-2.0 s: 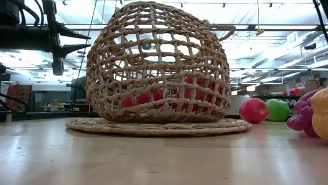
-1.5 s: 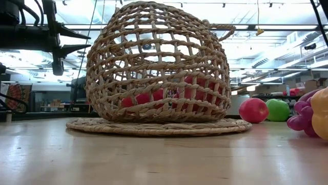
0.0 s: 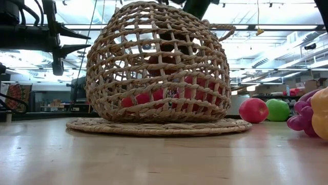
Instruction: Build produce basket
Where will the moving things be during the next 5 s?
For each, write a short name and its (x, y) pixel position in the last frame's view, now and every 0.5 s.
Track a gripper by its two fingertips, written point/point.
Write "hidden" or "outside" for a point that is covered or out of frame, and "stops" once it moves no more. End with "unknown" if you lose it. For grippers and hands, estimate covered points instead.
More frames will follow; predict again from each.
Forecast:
dark red fruit: (162, 66) (158, 77) (155, 88) (166, 100) stops
red-orange fruit: (143, 101) (142, 101) (141, 101) (119, 97) stops
robot's right gripper: (160, 62)/(171, 68) (153, 56)/(167, 71) (148, 55)/(166, 71) (144, 40)/(160, 61) (150, 28)/(163, 48) (178, 47)/(195, 56) (207, 57)/(222, 59) (216, 38)/(232, 40) (234, 49)/(252, 51) (250, 70)/(271, 76) (243, 73)/(261, 82)

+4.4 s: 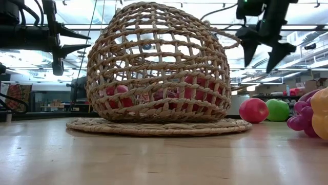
red tomato: (254, 110) (254, 110) (254, 110) (253, 110) (251, 110) (251, 110) (251, 107) (243, 61) (236, 14) (229, 0) hidden
robot's right gripper: (246, 67)/(267, 73) (244, 70)/(262, 79) (245, 89)/(265, 98) (244, 91)/(257, 94) (244, 108)/(257, 109) (240, 112)/(254, 115) (239, 104)/(255, 113) (240, 58)/(258, 84) (227, 0)/(234, 29) outside outside

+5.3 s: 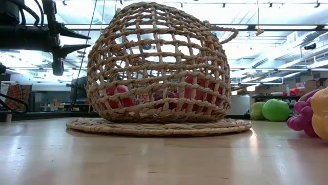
red tomato: hidden hidden hidden (148, 0) (144, 0) hidden hidden (157, 7) (152, 26) (150, 44) (148, 62)
robot's right gripper: outside outside outside outside/(148, 4) outside/(143, 3) outside outside/(160, 1) outside (151, 36)/(148, 31) (143, 65)/(145, 66) (141, 63)/(151, 68)

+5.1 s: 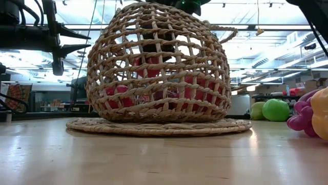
red tomato: (148, 66) (142, 85) (138, 95) stops
yellow bell pepper: (323, 114) (323, 114) (323, 114) (323, 114) (323, 114) (323, 114) (323, 114) (323, 114) (323, 113) (322, 109) (322, 105)
robot's right gripper: (140, 62)/(150, 68) (142, 58)/(155, 72) (147, 26)/(160, 42) outside outside outside outside/(314, 9) outside/(310, 69) outside/(311, 66) outside/(311, 71) outside/(317, 96)

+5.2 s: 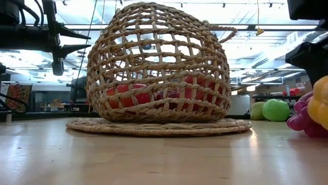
yellow bell pepper: (322, 103) (322, 104) (322, 90) (320, 72) hidden hidden hidden hidden hidden hidden hidden
robot's right gripper: outside/(323, 103) outside/(327, 102) outside outside/(317, 60) outside outside outside outside outside outside/(169, 11) (146, 30)/(155, 45)

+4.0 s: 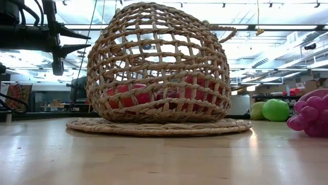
dark red fruit: (168, 101) (168, 101) (168, 101) (168, 101) (173, 100) stops
yellow bell pepper: hidden hidden hidden (156, 75) (159, 85) (162, 94) (160, 96) stops
robot's right gripper: outside outside/(169, 11) (146, 30)/(155, 45) (149, 63)/(159, 75) (151, 61)/(163, 76) (150, 35)/(163, 50) (170, 28)/(181, 40) (179, 36)/(192, 43) (194, 48)/(206, 53) (207, 74)/(218, 75) (234, 87)/(247, 86)

